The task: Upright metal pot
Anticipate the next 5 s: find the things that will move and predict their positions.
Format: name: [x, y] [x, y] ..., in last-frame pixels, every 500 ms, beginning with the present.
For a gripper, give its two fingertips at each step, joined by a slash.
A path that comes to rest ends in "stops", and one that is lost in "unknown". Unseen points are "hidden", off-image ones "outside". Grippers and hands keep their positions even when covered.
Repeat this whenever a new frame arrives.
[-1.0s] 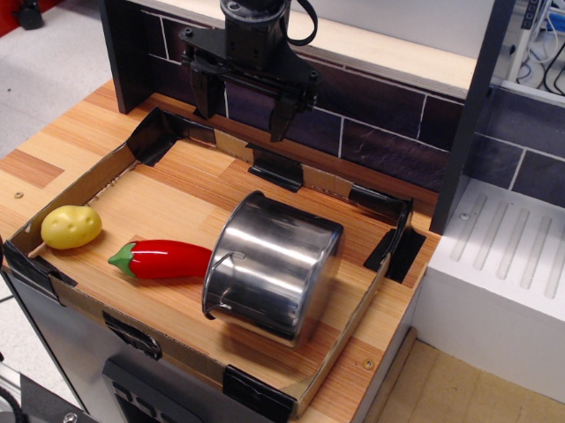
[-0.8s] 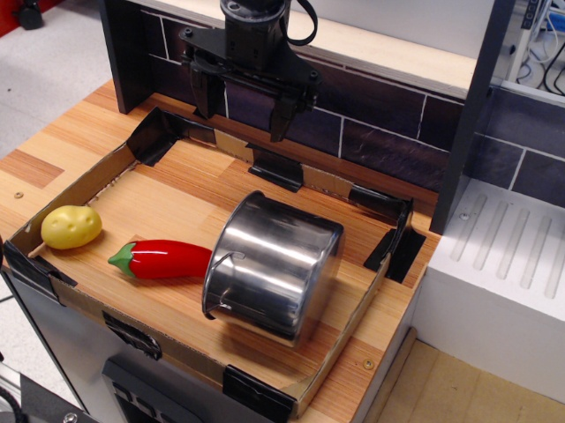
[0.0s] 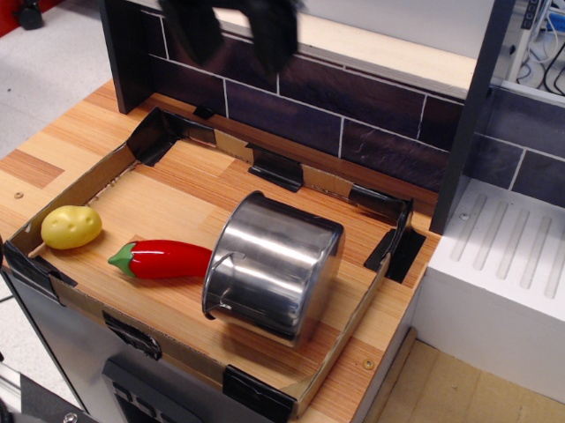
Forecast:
metal pot: [274, 267] [274, 267] [274, 267] [274, 267] [274, 267] [274, 267] [290, 249] [292, 244] [284, 228] [272, 218] [275, 203]
black robot gripper: [203, 63]/[275, 73] [173, 158]/[230, 182] [170, 213]/[222, 242] [176, 224]/[225, 251] [192, 245]/[238, 274] [202, 249]/[246, 281] [222, 264]/[245, 280] [226, 259]/[248, 276] [237, 231]/[260, 251] [239, 214]/[263, 240] [251, 194]/[275, 225]

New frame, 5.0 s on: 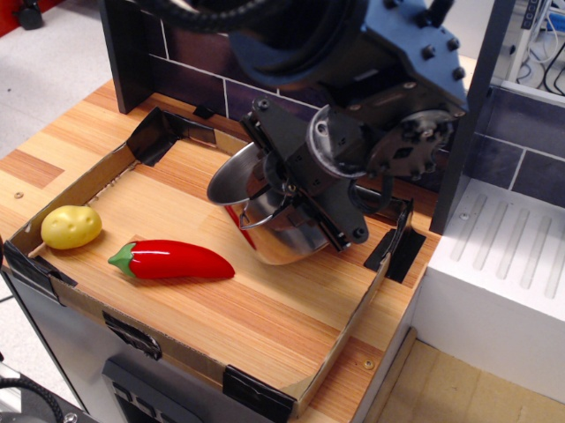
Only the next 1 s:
metal pot: [275, 203] [287, 207] [290, 211]
black robot gripper: [251, 194]/[275, 225] [261, 194]/[307, 238] [264, 182]/[333, 238]

